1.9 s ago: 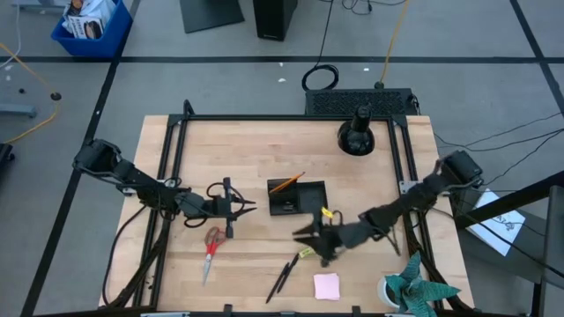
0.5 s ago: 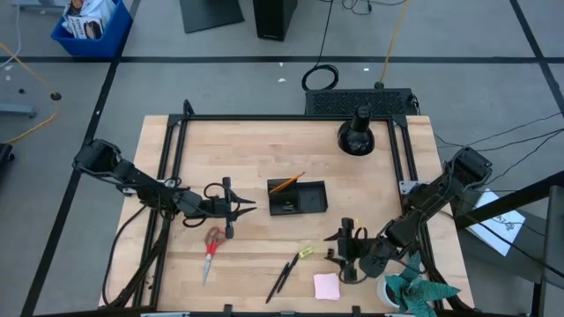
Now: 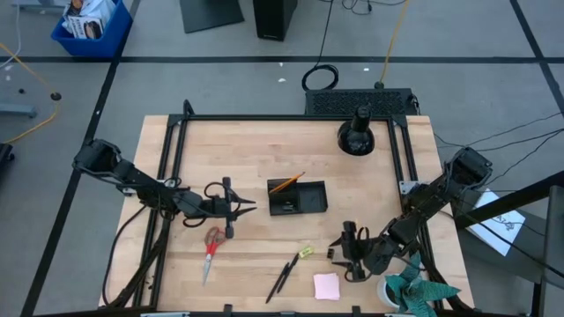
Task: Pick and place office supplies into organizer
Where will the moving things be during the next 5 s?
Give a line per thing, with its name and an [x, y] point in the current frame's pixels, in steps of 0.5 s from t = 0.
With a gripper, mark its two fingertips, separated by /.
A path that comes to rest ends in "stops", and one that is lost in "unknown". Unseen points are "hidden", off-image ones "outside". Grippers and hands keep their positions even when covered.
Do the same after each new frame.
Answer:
black binder clip: [330, 253] [330, 253] [330, 253] [330, 253] [330, 253] [328, 255] [308, 241] [284, 224] [283, 209] stops
robot's right gripper: [331, 263]/[329, 247] [333, 271]/[329, 256] [337, 268]/[333, 254] [336, 260]/[332, 248] [334, 258]/[331, 249] [331, 258]/[330, 255] [311, 247]/[311, 247] [285, 221]/[285, 221] [281, 201]/[281, 201] [284, 200]/[284, 199] [282, 204]/[283, 197]

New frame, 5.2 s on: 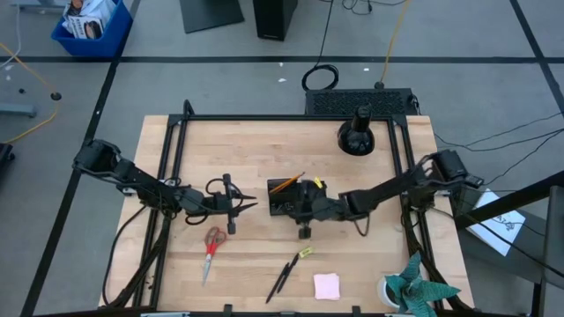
yellow binder clip: [306, 252] [306, 252] [306, 252] [306, 252] [305, 251] [304, 250] [303, 245] [301, 233] [297, 226] hidden hidden
robot's right gripper: [282, 211]/[282, 203] [299, 246]/[299, 245] [309, 253]/[308, 248] [306, 259]/[303, 247] [306, 254]/[303, 243] [306, 248]/[305, 247] [302, 250]/[302, 249] [290, 225]/[290, 224] [291, 228]/[291, 226] [289, 234]/[291, 224] [294, 237]/[295, 228]

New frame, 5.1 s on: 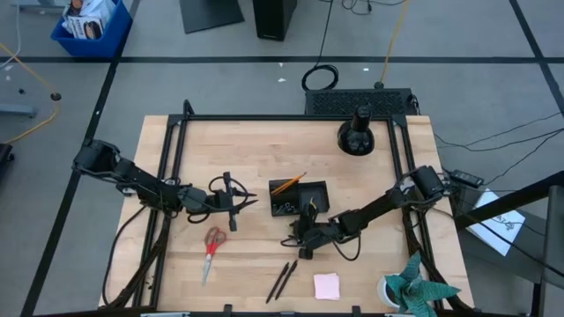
yellow binder clip: hidden hidden hidden [299, 239] [299, 243] [298, 238] [292, 221] [287, 206] [287, 205] [287, 201] [287, 200]
robot's right gripper: [294, 240]/[295, 232] [294, 240]/[296, 230] [298, 241]/[301, 232] [298, 243]/[301, 235] [296, 247]/[298, 239] [296, 248]/[296, 247] [289, 212]/[289, 211] [287, 203]/[287, 202] [287, 205]/[287, 199] [287, 200]/[288, 194] [309, 188]/[310, 185]

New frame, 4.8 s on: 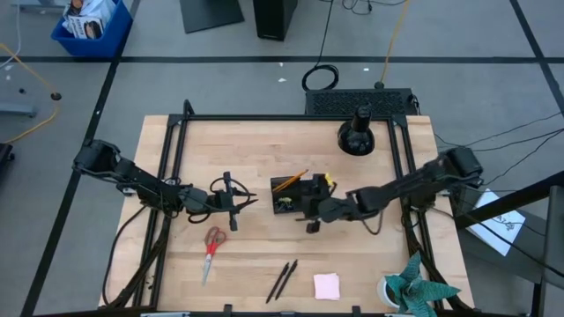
robot's left gripper: [258, 195]/[258, 200] [257, 195]/[258, 200] [257, 195]/[258, 200] [257, 195]/[258, 199] [257, 195]/[258, 199] [257, 194]/[258, 199] [258, 193]/[260, 197] [241, 212]/[244, 216] [238, 251]/[240, 254] [255, 265]/[257, 269] [218, 240]/[221, 243]
robot's right gripper: [293, 201]/[294, 192] [321, 175]/[321, 174] [320, 169]/[320, 169] [317, 176]/[317, 176] [316, 176]/[316, 176] [316, 187]/[316, 187] [325, 217]/[325, 217] [333, 222]/[333, 222] stops

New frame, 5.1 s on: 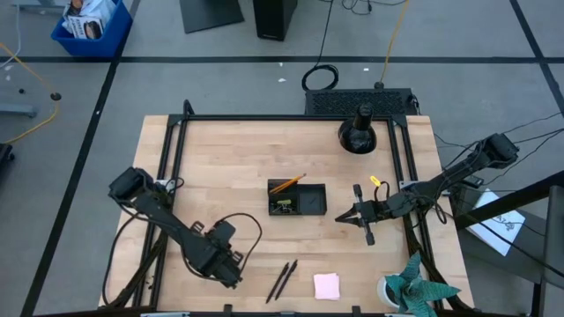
red-handled scissors: hidden [211, 250] [215, 252] [216, 255] [217, 252] [223, 250] [225, 250] stops
robot's left gripper: [218, 238]/[221, 241] [207, 231]/[218, 238] [214, 236]/[224, 242] [218, 234]/[224, 239] [223, 230]/[228, 237] [233, 227]/[238, 235] [224, 225]/[231, 236] [229, 229]/[237, 238] [237, 232]/[243, 239] [232, 231]/[237, 238] [237, 233]/[240, 238]

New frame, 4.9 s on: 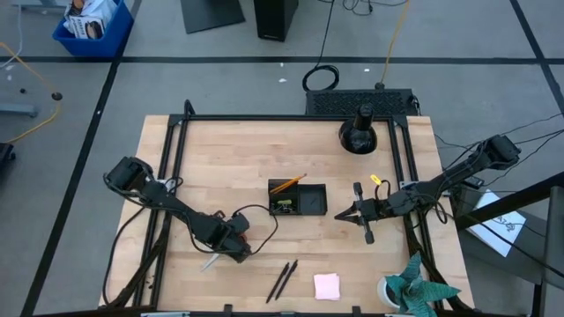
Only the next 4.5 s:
red-handled scissors: [226, 247] [231, 242] [256, 226] [280, 188] [290, 177] [294, 174] [293, 176] [292, 177] [295, 180] [296, 182]
robot's left gripper: [235, 232]/[240, 239] [248, 230]/[249, 232] [274, 219]/[274, 220] [294, 179]/[294, 182] [307, 167]/[308, 169] [307, 161]/[308, 163] [303, 155]/[304, 157] [303, 171]/[304, 173] [305, 171]/[305, 173] [305, 177]/[306, 179]

